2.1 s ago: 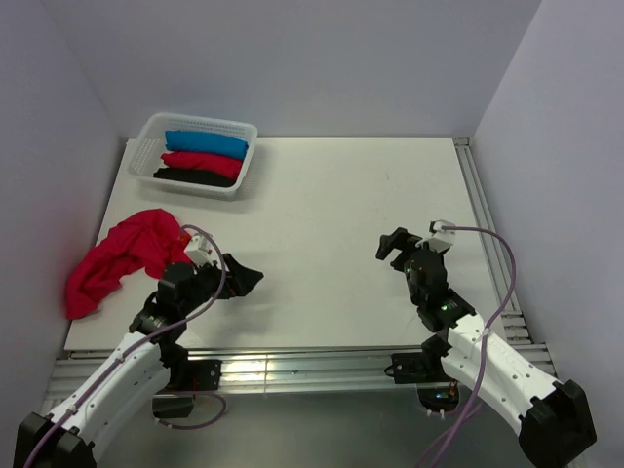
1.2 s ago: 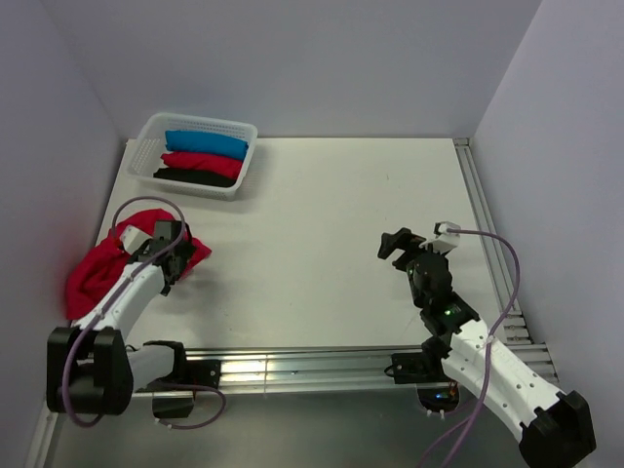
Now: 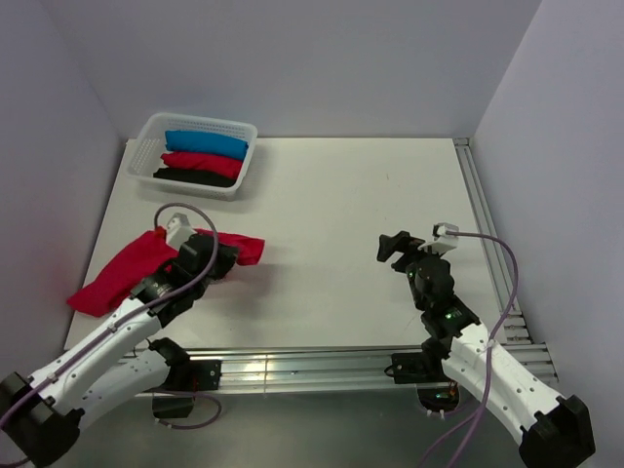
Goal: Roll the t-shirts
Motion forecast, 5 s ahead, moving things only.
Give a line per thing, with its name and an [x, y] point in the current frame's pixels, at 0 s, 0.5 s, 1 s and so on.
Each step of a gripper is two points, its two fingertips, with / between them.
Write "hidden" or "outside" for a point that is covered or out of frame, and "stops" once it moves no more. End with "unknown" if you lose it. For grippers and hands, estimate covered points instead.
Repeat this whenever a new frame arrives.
loose red t-shirt: [154, 266] [325, 247] [386, 244] [392, 244] [392, 244] [392, 244] [390, 244] [387, 244] [383, 245] [370, 242] [361, 246]
robot's left gripper: [235, 248]/[235, 248] [350, 188]/[353, 187] [276, 208]/[310, 195] [249, 208]/[271, 195] [239, 191]/[258, 176] [266, 193]/[289, 181] [257, 220]/[281, 208] [254, 236]/[277, 224] [251, 240]/[276, 229] [289, 265]/[314, 263] [309, 271]/[335, 275]
robot's right gripper: [383, 235]/[410, 242] [389, 233]/[415, 241] [388, 235]/[414, 244] [387, 236]/[414, 245] [386, 237]/[413, 246] [376, 229]/[398, 235] [361, 225]/[385, 233] [370, 226]/[370, 226] [353, 188]/[353, 188] [381, 163]/[381, 163] [376, 167]/[376, 167]

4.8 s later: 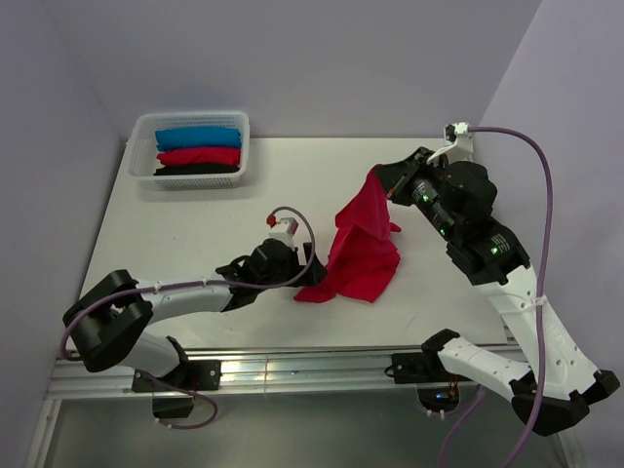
loose red t-shirt: [361, 246] [361, 246] [363, 244] [364, 244] [365, 244] [365, 244] [359, 244] [326, 247] [283, 244] [272, 250] [270, 253]
robot's left gripper: [301, 270]/[327, 271] [314, 272]/[338, 275] [312, 279]/[333, 282] [298, 281]/[320, 285] [288, 289]/[307, 293] [294, 292]/[309, 295] [301, 295]/[301, 295] [232, 229]/[232, 229] [175, 188]/[175, 188] [169, 184]/[169, 184] [170, 191]/[170, 191]
robot's right gripper: [377, 166]/[377, 166] [376, 167]/[376, 167] [388, 160]/[388, 160] [393, 155]/[393, 155] [398, 154]/[398, 154] [398, 157]/[398, 157] [400, 157]/[400, 157] [402, 201]/[402, 201] [379, 253]/[379, 253] [363, 277]/[381, 283] [347, 303]/[364, 306]

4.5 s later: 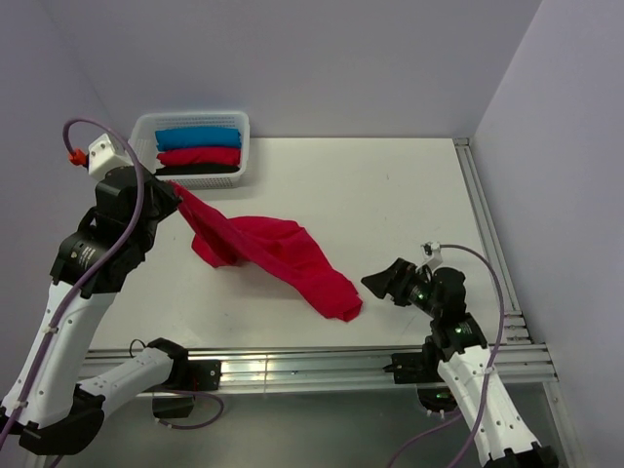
loose red t-shirt: [271, 251] [270, 253] [270, 256] [269, 259] [271, 261] [271, 261] [271, 261] [269, 261] [274, 263] [269, 249] [290, 227]
robot's left gripper: [169, 184]/[169, 184] [170, 191]/[170, 191] [167, 192]/[167, 192] [160, 192]/[160, 192] [156, 193]/[156, 193] [163, 197]/[163, 197] [163, 198]/[163, 198] [162, 200]/[162, 200] [165, 200]/[165, 200] [168, 202]/[168, 202] [160, 187]/[160, 187]
robot's right gripper: [363, 279]/[380, 285] [345, 304]/[362, 307] [305, 318]/[316, 315] [315, 320]/[325, 317] [329, 332]/[331, 331] [349, 323]/[359, 324] [332, 330]/[346, 332] [320, 336]/[328, 336] [351, 330]/[351, 330] [370, 265]/[370, 265] [398, 150]/[398, 150]

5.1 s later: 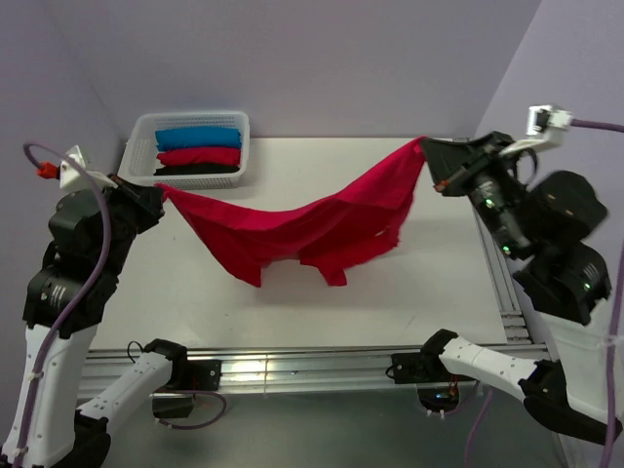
loose red t-shirt: [302, 224] [317, 230] [333, 230] [351, 221] [344, 269] [308, 281] [318, 246] [334, 270] [341, 291] [349, 264] [362, 249]
robot's left gripper: [158, 187]/[158, 187] [169, 184]/[169, 184] [176, 168]/[176, 168] [118, 189]/[118, 189] [160, 168]/[160, 168] [213, 212]/[213, 212] [187, 174]/[187, 174] [109, 198]/[109, 198] [114, 200]/[114, 200] [133, 179]/[133, 179] [117, 165]/[117, 165]
robot's right gripper: [425, 137]/[425, 137] [491, 123]/[491, 123] [433, 90]/[433, 90] [578, 153]/[578, 153] [495, 109]/[495, 109] [413, 158]/[413, 158] [441, 133]/[441, 133] [554, 233]/[554, 233] [574, 224]/[574, 224] [532, 155]/[532, 155] [527, 114]/[527, 114]

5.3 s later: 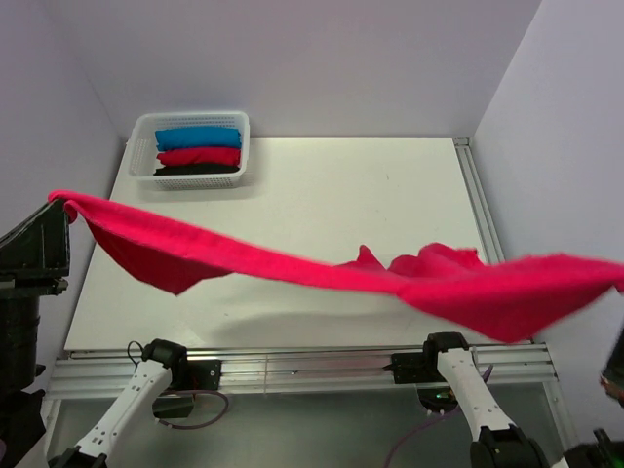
loose red t-shirt: [356, 273] [334, 305] [323, 297] [317, 276] [315, 266] stops
white plastic basket: [189, 149] [189, 149] [189, 149] [189, 149] [184, 150] [181, 150] [180, 150] [180, 150] [176, 150] [168, 150] [167, 150]
rolled blue t-shirt: [198, 137] [198, 137] [198, 137] [198, 137] [194, 137] [192, 138] [192, 138] [192, 138] [188, 138] [180, 138] [178, 138]
rolled red t-shirt: [199, 156] [199, 156] [199, 156] [199, 156] [194, 156] [192, 156] [192, 156] [192, 156] [188, 156] [180, 157] [178, 157]
rolled black t-shirt: [196, 170] [196, 170] [196, 170] [196, 170] [191, 170] [189, 170] [189, 170] [189, 170] [184, 170] [176, 170] [175, 170]
robot's left gripper: [61, 192]/[61, 192] [138, 167]/[138, 167] [215, 210]/[215, 210] [240, 186]/[240, 186] [243, 173]/[252, 167] [218, 157]/[233, 146] [224, 167]/[232, 162] [241, 166]/[248, 162] [240, 160]/[247, 156] [227, 155]/[239, 147] [229, 148]/[245, 140]
robot's right gripper: outside [517, 116]/[517, 116] [420, 175]/[420, 175] [411, 162]/[411, 162] [412, 126]/[423, 140] [412, 140]/[422, 153] [395, 177]/[399, 182] [388, 203]/[391, 206] [386, 203]/[390, 206] [385, 197]/[392, 205] [388, 205]/[395, 213]

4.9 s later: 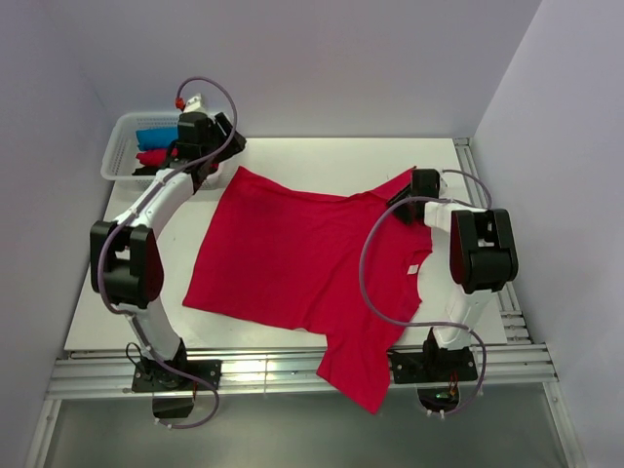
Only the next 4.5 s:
loose red t-shirt: [314, 265] [314, 265] [314, 265] [314, 263] [314, 261] [314, 260] [315, 260] [322, 250] [328, 234] [328, 234]
robot's left gripper: [229, 147]/[245, 140] [227, 168]/[242, 161] [225, 203]/[240, 196] [220, 209]/[234, 200] [208, 223]/[222, 212] [202, 248]/[213, 237] [206, 252]/[216, 242] [211, 253]/[220, 244] [220, 238]/[229, 229] [212, 235]/[224, 223]
robot's right gripper: [388, 204]/[395, 212] [395, 196]/[400, 204] [395, 200]/[395, 200] [385, 155]/[386, 157] [383, 166]/[390, 175] [402, 241]/[407, 245] [407, 250]/[407, 250] [412, 232]/[412, 232] [414, 211]/[415, 211] [420, 193]/[429, 203]

